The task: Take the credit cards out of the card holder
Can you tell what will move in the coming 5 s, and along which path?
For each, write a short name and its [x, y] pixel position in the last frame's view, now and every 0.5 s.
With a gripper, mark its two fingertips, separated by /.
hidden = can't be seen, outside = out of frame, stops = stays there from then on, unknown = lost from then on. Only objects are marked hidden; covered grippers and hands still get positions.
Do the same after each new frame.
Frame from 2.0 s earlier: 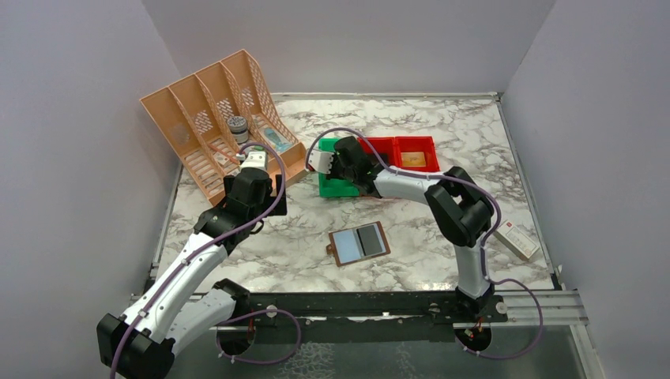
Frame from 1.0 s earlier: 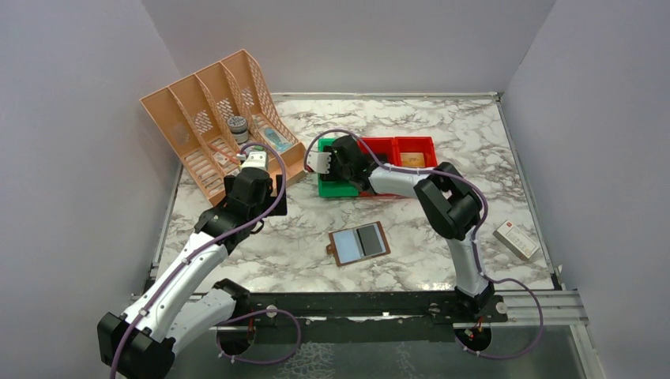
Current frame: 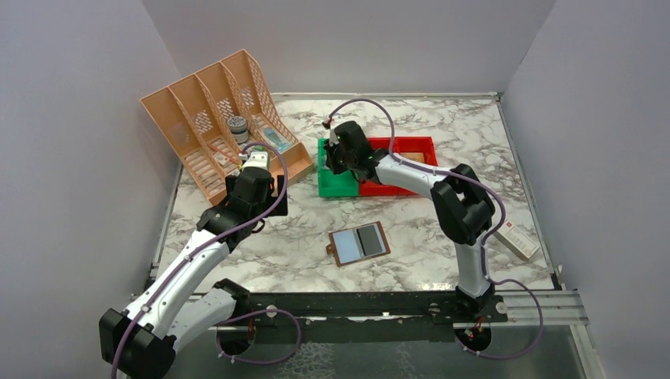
robot's left gripper: [248, 199]/[281, 199] [248, 200]/[281, 199] [248, 200]/[281, 199] [248, 200]/[281, 200] [248, 200]/[281, 200] [267, 204]/[297, 204] [325, 222]/[344, 223] [347, 239]/[363, 239] [352, 242]/[365, 241] stops
robot's right gripper: [327, 164]/[328, 164] [327, 172]/[328, 172] [329, 170]/[331, 169] [327, 166]/[329, 166] [326, 158]/[345, 153] [357, 213]/[381, 209] [372, 227]/[388, 227] [382, 230]/[391, 228] [378, 237]/[383, 236] stops

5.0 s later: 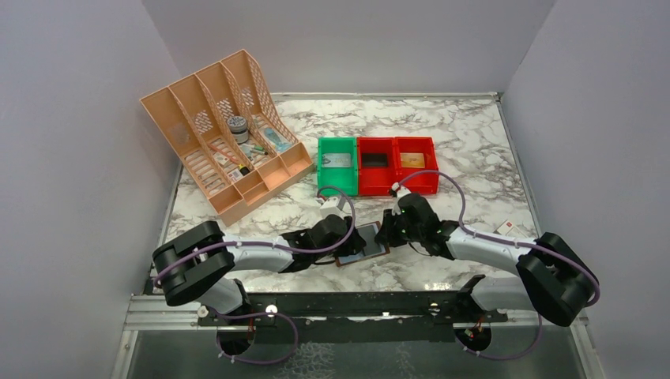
robot's left gripper: [356, 243]/[365, 242] [360, 241]/[366, 240] [357, 243]/[361, 242] [360, 242]/[362, 242] [360, 242]/[360, 242] [356, 244]/[356, 244] stops

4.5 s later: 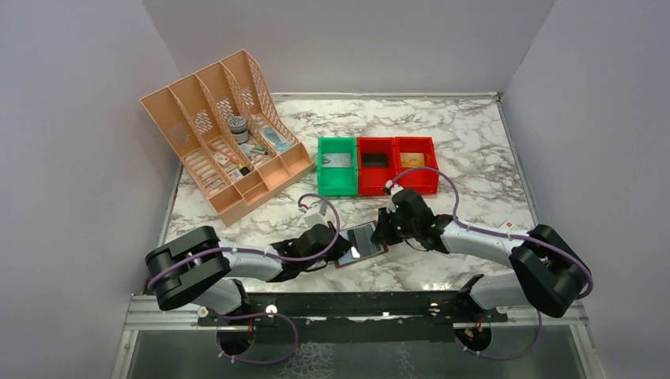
robot's right gripper: [373, 237]/[375, 236] [365, 240]/[367, 239] [365, 236]/[369, 235] [366, 236]/[369, 235] [366, 235]/[369, 235] [368, 239]/[371, 238] [366, 242]/[368, 241] [365, 241]/[367, 240] [365, 240]/[368, 239] [372, 237]/[375, 237] [357, 238]/[360, 237]

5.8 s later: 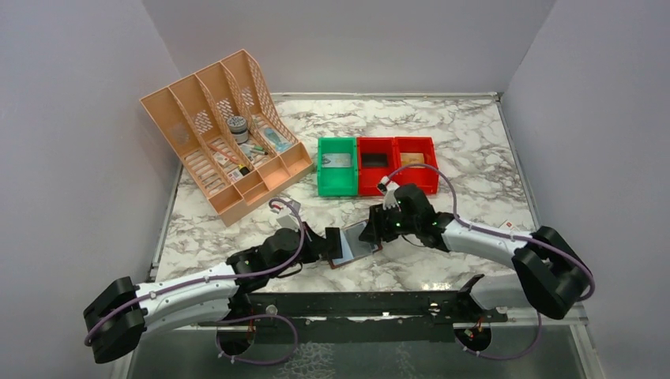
black credit card: [333, 243] [342, 221] [335, 207] [340, 195] [342, 192] [346, 193] [350, 193] stops
robot's left gripper: [332, 242]/[332, 242] [340, 221]/[341, 221] [333, 207]/[334, 207] [338, 194]/[338, 194] [339, 191]/[339, 191] [343, 191]/[343, 191] [348, 193]/[348, 193] stops
robot's right gripper: [360, 237]/[369, 234] [375, 215]/[392, 212] [389, 192]/[401, 192] [384, 200]/[389, 195] [381, 194]/[382, 191] [368, 191]/[368, 191] [358, 195]/[357, 195] stops

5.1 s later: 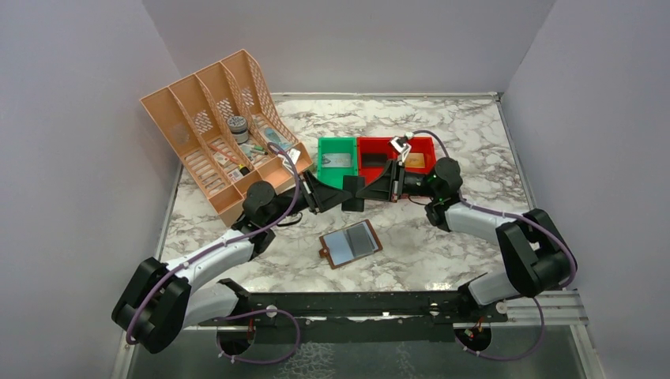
black credit card: [353, 194] [360, 185] [372, 179] [376, 169] [380, 158] [374, 158] hidden hidden hidden hidden hidden
robot's left gripper: [349, 193]/[351, 193] [338, 198]/[348, 197] [312, 198]/[335, 198] [282, 201]/[311, 199] [268, 207]/[300, 206] stops
robot's right gripper: [356, 193]/[356, 193] [362, 186]/[363, 186] [373, 181]/[374, 181] [384, 168]/[385, 168] [379, 157]/[380, 156] [374, 157]/[375, 156] [374, 151]/[374, 150] [375, 150]/[375, 149] [374, 154]/[375, 151] [374, 160]/[377, 155] [374, 163]/[377, 156]

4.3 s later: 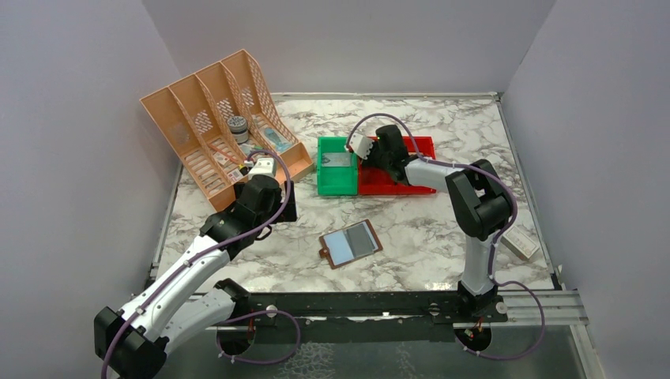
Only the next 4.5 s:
robot's left gripper: [260, 205]/[292, 205] [262, 206]/[294, 206] [263, 207]/[295, 208] [265, 208]/[297, 210] [265, 208]/[297, 210] [266, 207]/[298, 209] [284, 206]/[313, 208] [332, 237]/[353, 239] [330, 251]/[344, 251] [319, 248]/[340, 247]
robot's right gripper: [374, 157]/[376, 152] [374, 162]/[376, 157] [374, 164]/[377, 157] [373, 165]/[378, 156] [373, 165]/[378, 154] [375, 151]/[387, 142] [377, 193]/[386, 193] [365, 225]/[370, 225] [365, 238]/[369, 238] [366, 240]/[370, 241]

